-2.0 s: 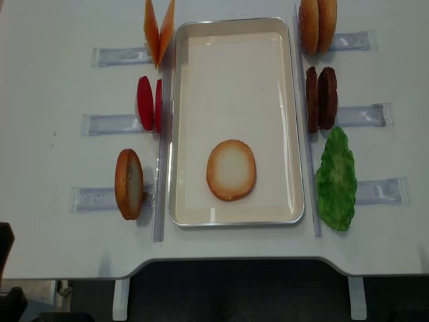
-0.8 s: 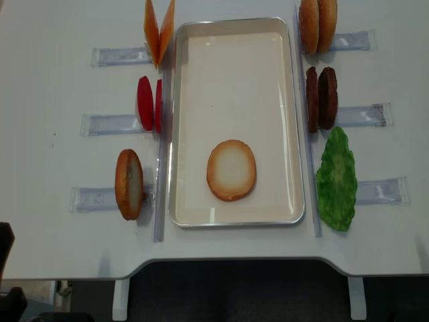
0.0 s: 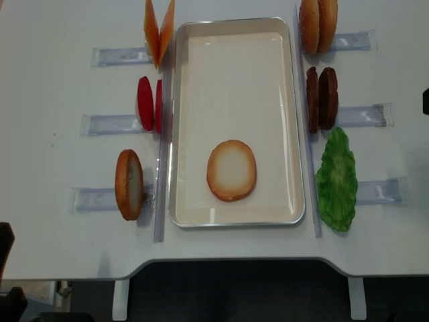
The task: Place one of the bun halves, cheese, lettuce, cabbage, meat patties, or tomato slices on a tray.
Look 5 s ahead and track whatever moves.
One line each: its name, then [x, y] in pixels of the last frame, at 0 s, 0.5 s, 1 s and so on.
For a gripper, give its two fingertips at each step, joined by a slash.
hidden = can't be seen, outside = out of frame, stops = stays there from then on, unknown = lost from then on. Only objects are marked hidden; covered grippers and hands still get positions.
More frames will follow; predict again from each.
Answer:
green lettuce leaf: [337, 174] [337, 174] [337, 174] [337, 174] [337, 174] [337, 174] [337, 174] [337, 174] [336, 174] [336, 174] [333, 158]
right gripper: outside outside outside [346, 158]/[363, 160] [340, 150]/[355, 153] [333, 159]/[345, 159] [334, 164]/[345, 164] [336, 169]/[346, 169] [338, 173]/[346, 172] [341, 173]/[346, 173] [338, 154]/[343, 153]

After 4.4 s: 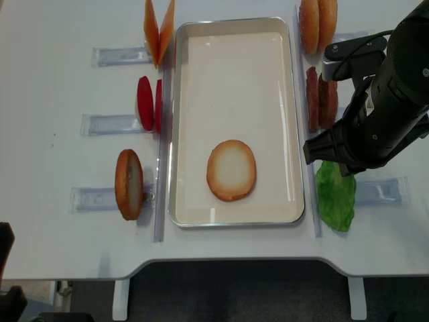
green lettuce leaf: [337, 176] [333, 160] [329, 144] [318, 131] [267, 135] [227, 146] [198, 160] [206, 150] [210, 156] [215, 164] [219, 167]
right gripper: [341, 175]/[347, 175] [338, 156]/[344, 156] [335, 137]/[341, 136] [325, 123]/[331, 122] [276, 132]/[280, 132] [234, 146]/[237, 146] [206, 157]/[208, 157] [211, 146]/[213, 146] [217, 151]/[218, 151] [224, 159]/[226, 158] [232, 162]/[234, 162]

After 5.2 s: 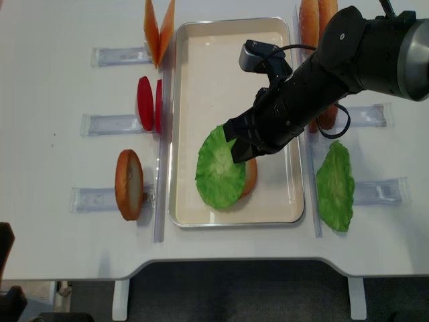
green lettuce leaf: [221, 167] [224, 169] [226, 170] stops
right gripper: [235, 162]/[237, 162] [235, 163]/[238, 162] [236, 163]/[245, 160] [240, 158]/[269, 153] [262, 141]/[298, 135] [289, 120]/[327, 114] [315, 100]/[357, 93] [368, 84]/[413, 85] [387, 79]/[428, 81] [387, 80]/[428, 82] outside

